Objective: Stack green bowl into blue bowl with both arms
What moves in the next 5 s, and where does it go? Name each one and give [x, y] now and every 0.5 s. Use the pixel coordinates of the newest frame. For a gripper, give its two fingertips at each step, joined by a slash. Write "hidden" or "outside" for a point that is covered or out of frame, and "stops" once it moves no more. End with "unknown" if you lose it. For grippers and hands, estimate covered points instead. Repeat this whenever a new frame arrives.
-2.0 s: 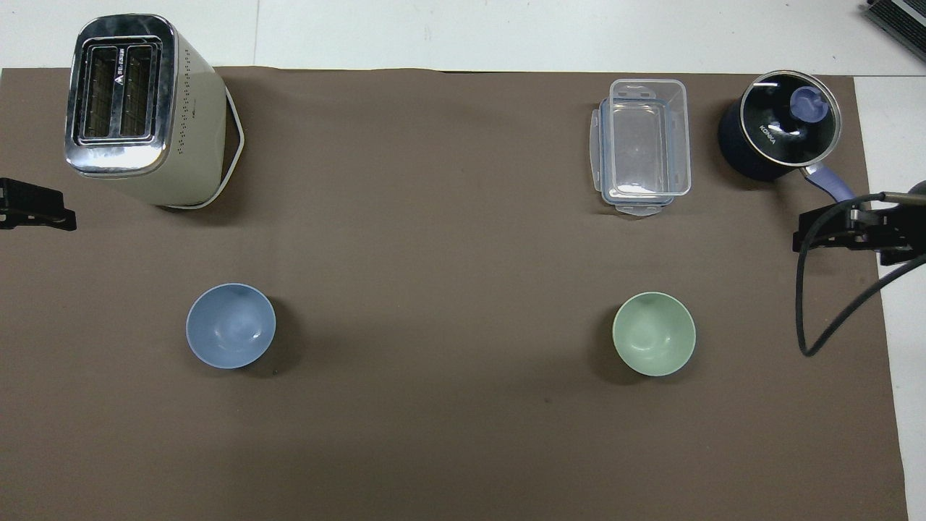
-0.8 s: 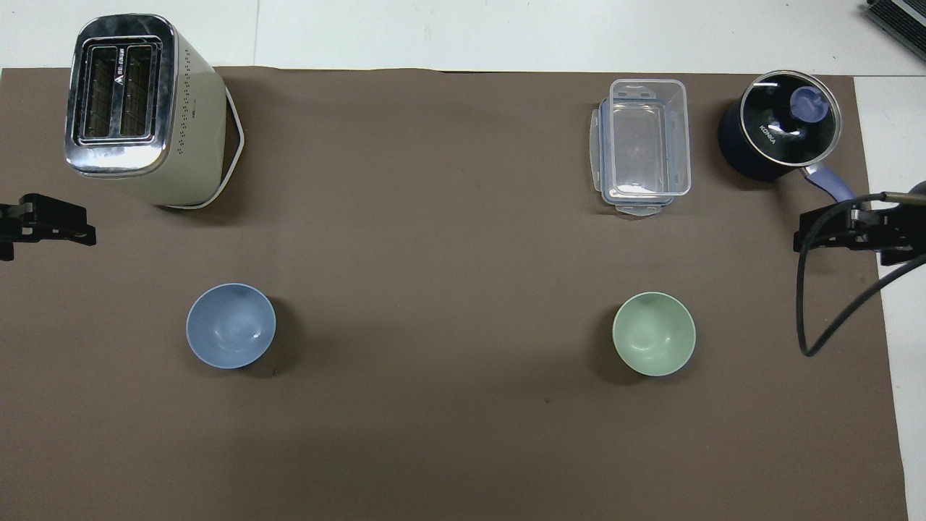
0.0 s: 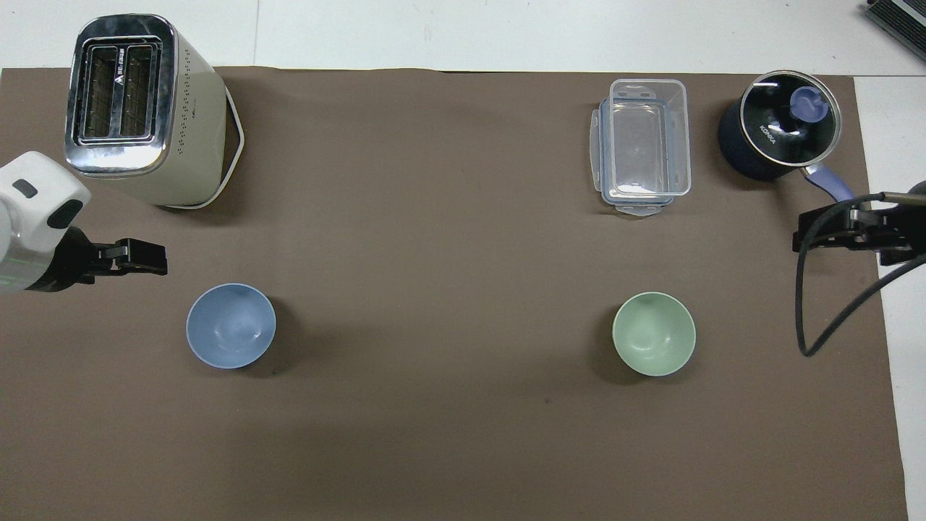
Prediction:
blue bowl: [230, 326] [230, 326] [230, 326] [231, 326] [236, 325] [240, 317] [210, 288] [203, 277] [267, 292] [363, 318] [443, 346]
robot's left gripper: [157, 266]/[89, 276] [181, 288]/[117, 297] [198, 300]/[138, 308] [223, 316]/[169, 323] [215, 320]/[190, 323] [197, 312]/[194, 312] [166, 287]/[163, 288] [164, 277]/[161, 277] [230, 286]/[227, 286] [335, 314]/[332, 314] [403, 336]/[400, 336]

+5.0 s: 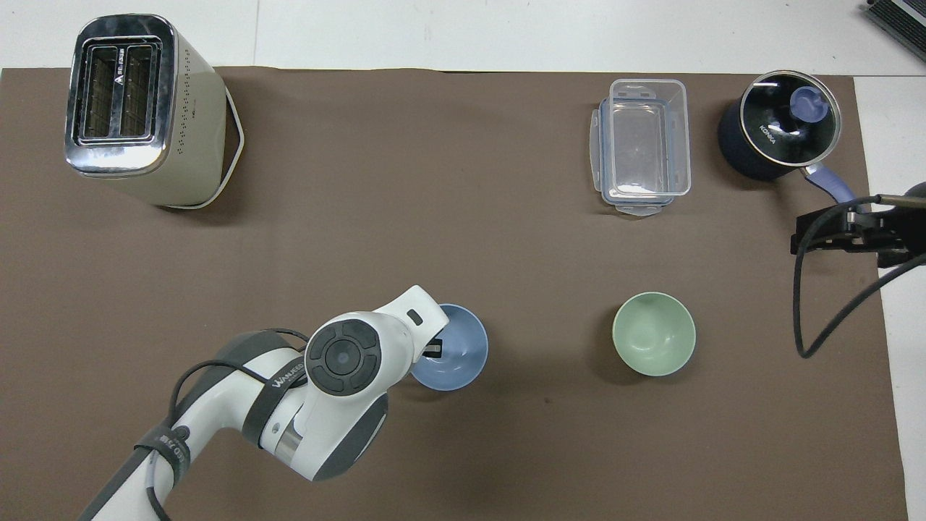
green bowl: [654, 334] [654, 334] [654, 334] [654, 334] [654, 334] [654, 334] [654, 334] [654, 334] [629, 323] [566, 324] [499, 334]
robot's left gripper: [404, 336]/[401, 336] [405, 318]/[367, 319] [333, 266]/[278, 271] [234, 237]/[173, 242] [144, 219]/[76, 224] [89, 201]/[11, 211] [84, 202]/[4, 212] stops
robot's right gripper: [881, 256]/[798, 244] [869, 256]/[788, 245] [818, 260]/[747, 251] [744, 280]/[683, 276] [720, 306]/[665, 303] [712, 321]/[660, 320] [709, 321]/[666, 321] [684, 321]/[675, 321] [667, 319]/[665, 319] [611, 320]/[609, 320] [536, 333]/[534, 333]

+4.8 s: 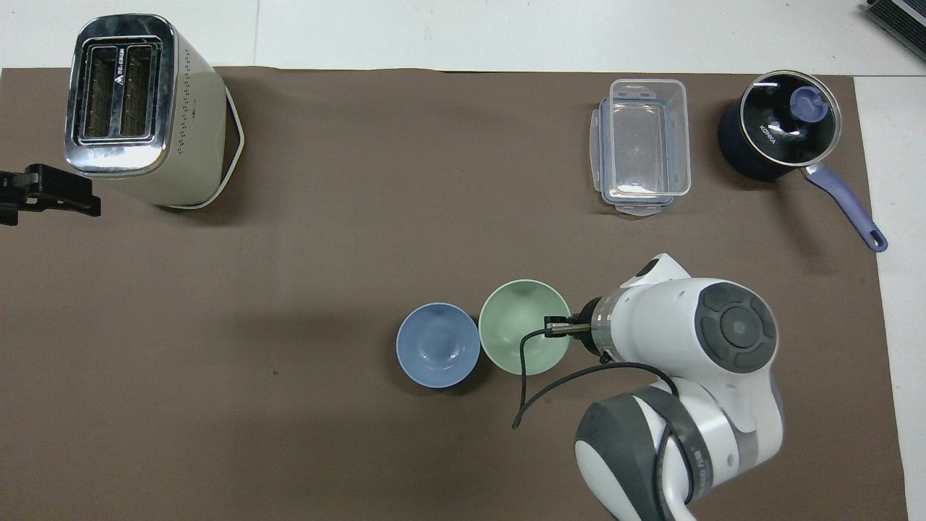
green bowl: [525, 327] [466, 342] [438, 350] stops
robot's right gripper: [568, 325]/[566, 325] [497, 343]/[495, 343] [483, 351]/[480, 351] [479, 347]/[477, 347] [481, 346]/[478, 346] [482, 344]/[478, 344] [497, 335]/[463, 334] [611, 289]/[551, 279] [764, 255]/[696, 238] [889, 258]/[804, 239] [891, 248]/[806, 231]

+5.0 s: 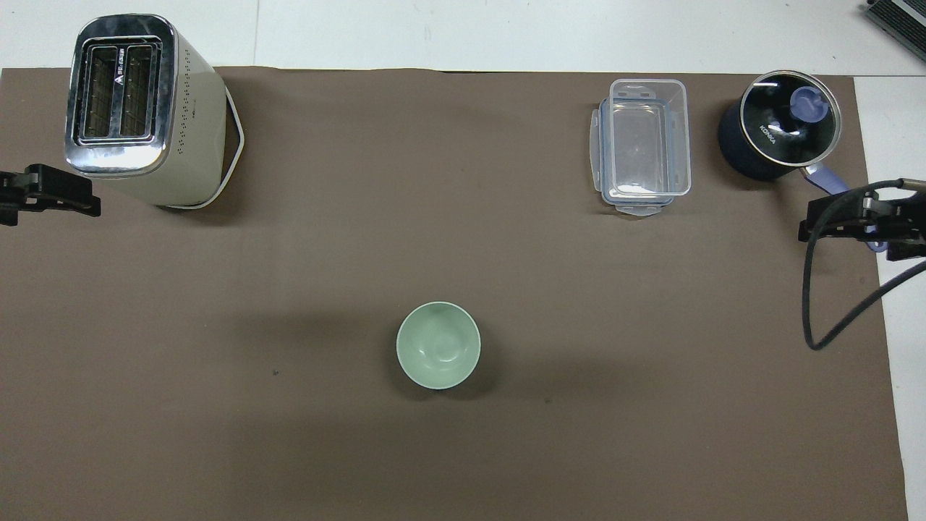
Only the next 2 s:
robot's right gripper: [890, 248]/[805, 231] [870, 255]/[787, 241] stops

